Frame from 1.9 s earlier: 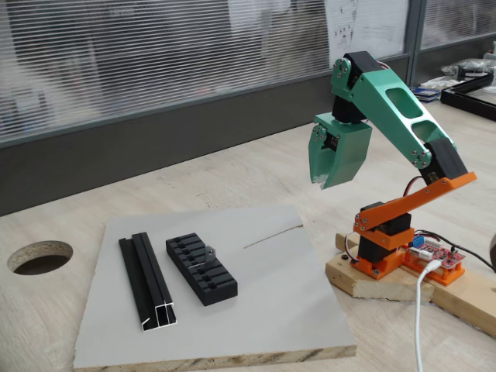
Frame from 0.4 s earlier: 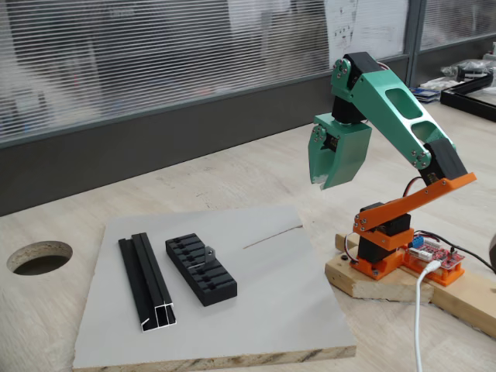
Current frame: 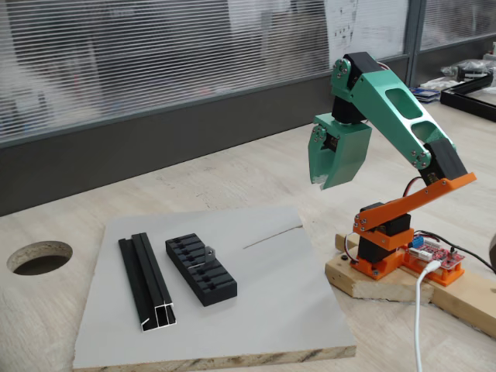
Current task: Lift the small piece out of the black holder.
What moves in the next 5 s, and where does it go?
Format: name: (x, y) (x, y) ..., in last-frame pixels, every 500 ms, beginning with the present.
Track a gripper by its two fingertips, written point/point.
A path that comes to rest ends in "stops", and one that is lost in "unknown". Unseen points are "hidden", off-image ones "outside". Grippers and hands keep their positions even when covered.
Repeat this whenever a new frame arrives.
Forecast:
gripper: (355, 189)/(345, 192) (355, 189)/(345, 192) (355, 189)/(345, 192) (348, 193)/(339, 196) (329, 212)/(320, 216) (261, 226)/(250, 226) (260, 237)/(250, 239) (260, 240)/(249, 241) (260, 240)/(249, 241) (235, 237)/(224, 238) (246, 237)/(235, 239)

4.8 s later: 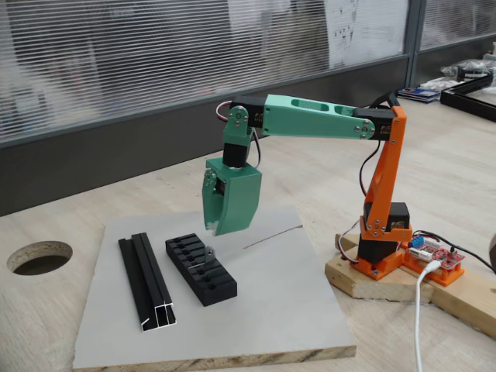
gripper: (245, 236)/(234, 238) (247, 257)/(236, 260) (237, 245)/(226, 247) (237, 246)/(208, 252) (241, 253)/(196, 266) (243, 249)/(198, 261) (243, 249)/(198, 261) (244, 258)/(200, 272) (245, 261)/(201, 278) (245, 261)/(201, 277) (246, 256)/(233, 260)

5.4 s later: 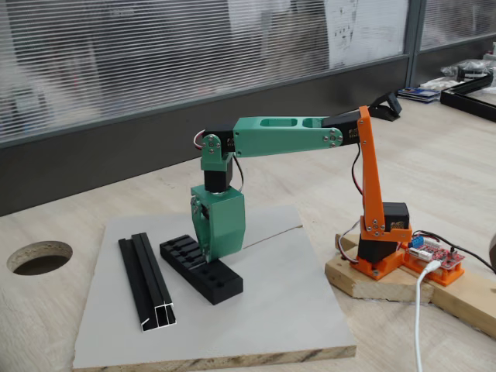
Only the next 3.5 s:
small metal corner bracket: (204, 260) (205, 256) (206, 226) (205, 165) (198, 127) (198, 117) stops
gripper: (246, 254)/(244, 255) (245, 254)/(244, 254) (236, 223)/(235, 223) (238, 178)/(237, 178) (223, 138)/(221, 137) (222, 133)/(221, 132) stops

